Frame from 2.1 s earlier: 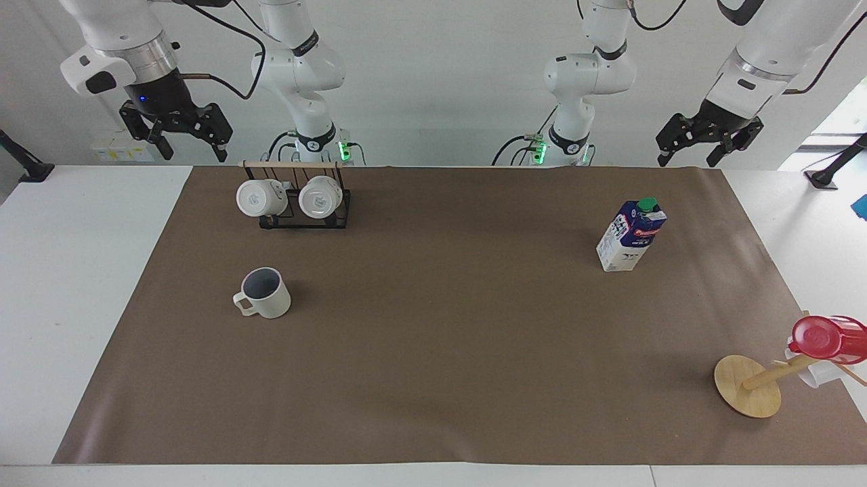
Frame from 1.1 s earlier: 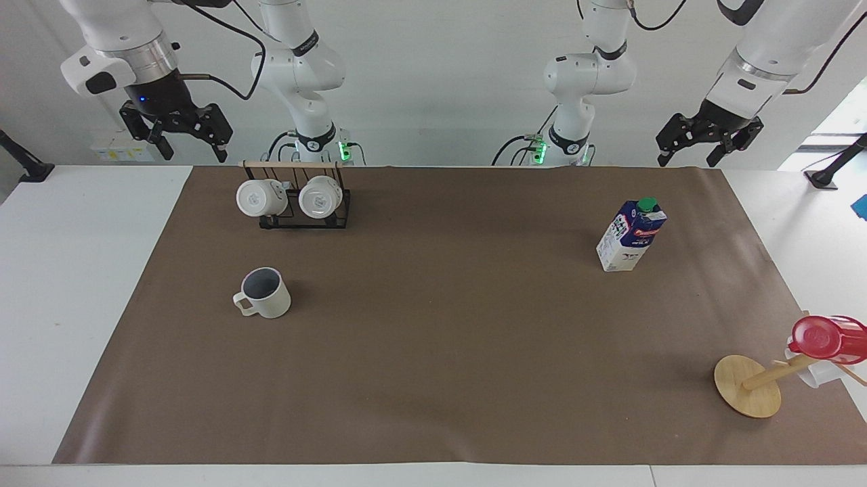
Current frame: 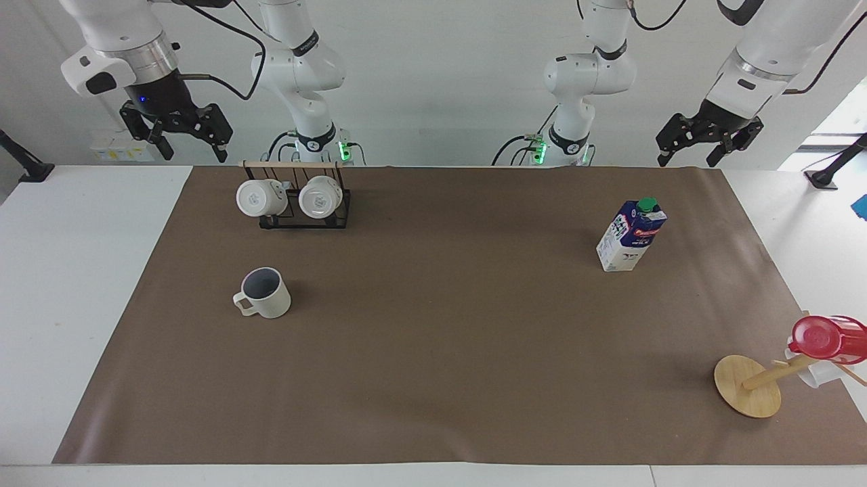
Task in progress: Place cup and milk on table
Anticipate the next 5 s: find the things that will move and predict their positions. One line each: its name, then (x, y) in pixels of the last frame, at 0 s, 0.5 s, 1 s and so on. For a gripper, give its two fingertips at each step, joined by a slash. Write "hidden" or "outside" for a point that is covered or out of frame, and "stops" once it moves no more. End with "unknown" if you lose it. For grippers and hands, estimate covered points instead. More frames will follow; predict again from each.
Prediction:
white mug with dark interior: (264, 292) (264, 292) (264, 292) (264, 292) (264, 292) (264, 292) (264, 292) (264, 292) (263, 296) (274, 302) (332, 284)
robot's right gripper: (171, 156)/(221, 159) (171, 156)/(221, 159) (171, 156)/(221, 159) (180, 176)/(229, 178) (227, 232)/(271, 232) (251, 271)/(292, 269) (260, 289)/(299, 287) (262, 293)/(299, 290) (282, 297)/(287, 296) (288, 303)/(290, 303) (348, 283)/(350, 283)

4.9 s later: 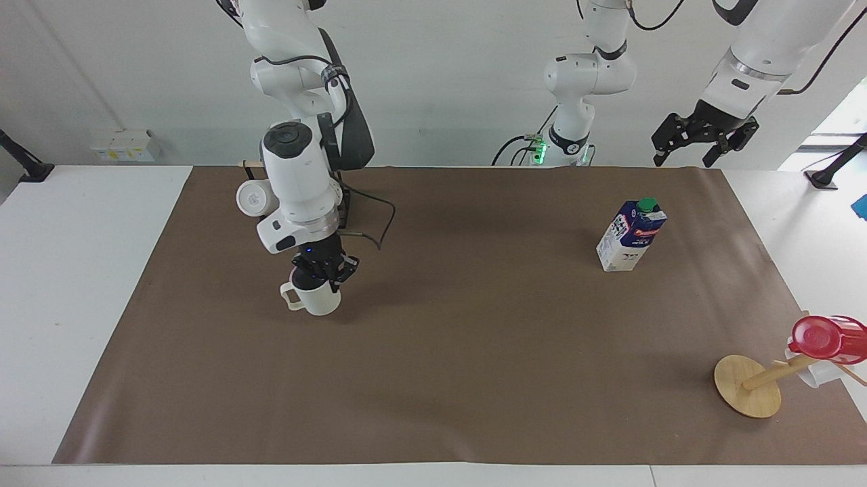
white mug with dark interior: (313, 292) (380, 263) (417, 255) (416, 261) stops
robot's left gripper: (660, 163)/(706, 163) (661, 163)/(707, 163) (662, 163)/(707, 163) (662, 163)/(707, 163) (661, 163)/(707, 163) (660, 163)/(706, 163) (656, 164)/(701, 164) (649, 172)/(693, 172) (641, 180)/(683, 180) (637, 189)/(678, 189) (637, 202)/(677, 202)
robot's right gripper: (331, 290)/(333, 290) (398, 263)/(400, 263) (437, 256)/(439, 256) (435, 264)/(436, 264) (433, 265)/(434, 265) (431, 264)/(436, 265) (417, 255)/(453, 259) (374, 224)/(416, 230) (303, 197)/(347, 202) (253, 194)/(295, 200) (207, 195)/(249, 199)

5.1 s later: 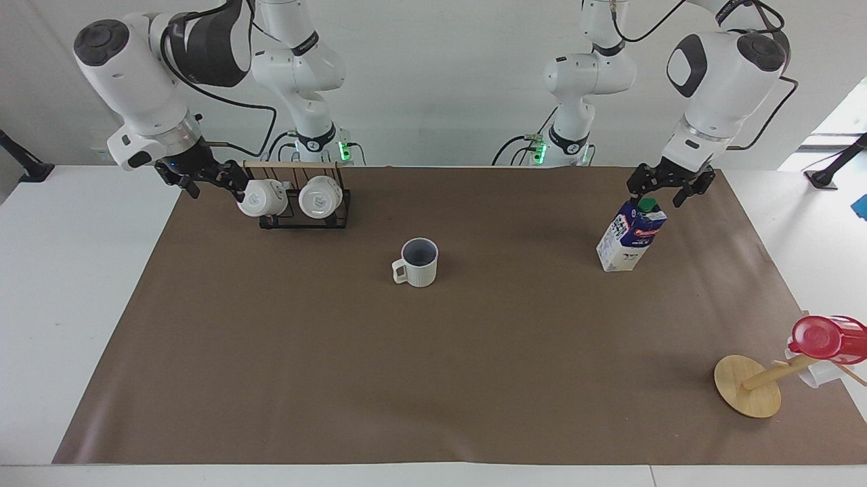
blue and white milk carton: (630, 235) (630, 235) (630, 235) (630, 235) (630, 236) (632, 235) (604, 230) (557, 227) (516, 236) (488, 241) (484, 246)
robot's left gripper: (636, 204)/(675, 204) (630, 212)/(669, 213) (627, 217)/(666, 217) (626, 218)/(664, 218) (631, 220)/(657, 221) (637, 221)/(659, 221) (605, 212)/(628, 212) (553, 204)/(578, 203) (511, 218)/(534, 217) (483, 223)/(506, 222) (477, 231)/(500, 229)
robot's right gripper: (199, 195)/(240, 199) (171, 188)/(217, 192) (154, 156)/(204, 159) (170, 157)/(222, 159) (168, 151)/(220, 154) (172, 154)/(222, 158) stops

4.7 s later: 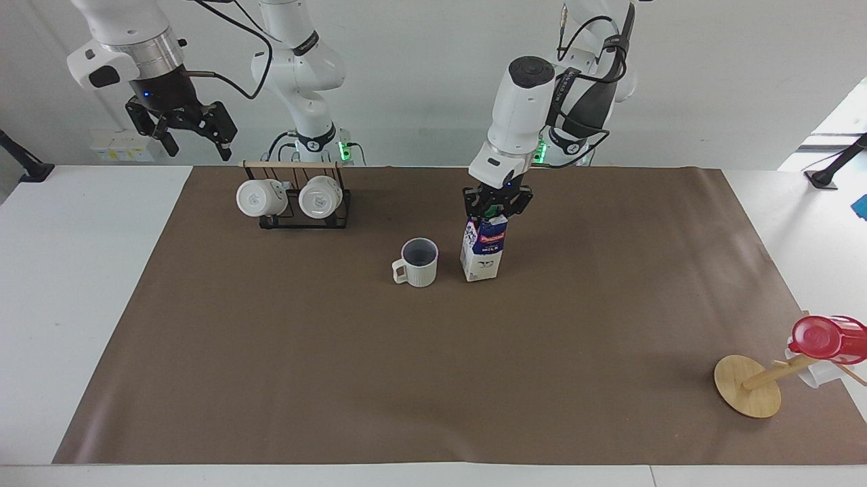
robot's left gripper: (478, 227)/(500, 226) (476, 231)/(501, 229) (467, 227)/(506, 225) (485, 217)/(526, 213) (543, 215)/(586, 212) (589, 203)/(634, 200) (628, 176)/(674, 175) (633, 168)/(679, 168) (638, 168)/(684, 168) (637, 165)/(683, 164) (637, 161)/(682, 161)

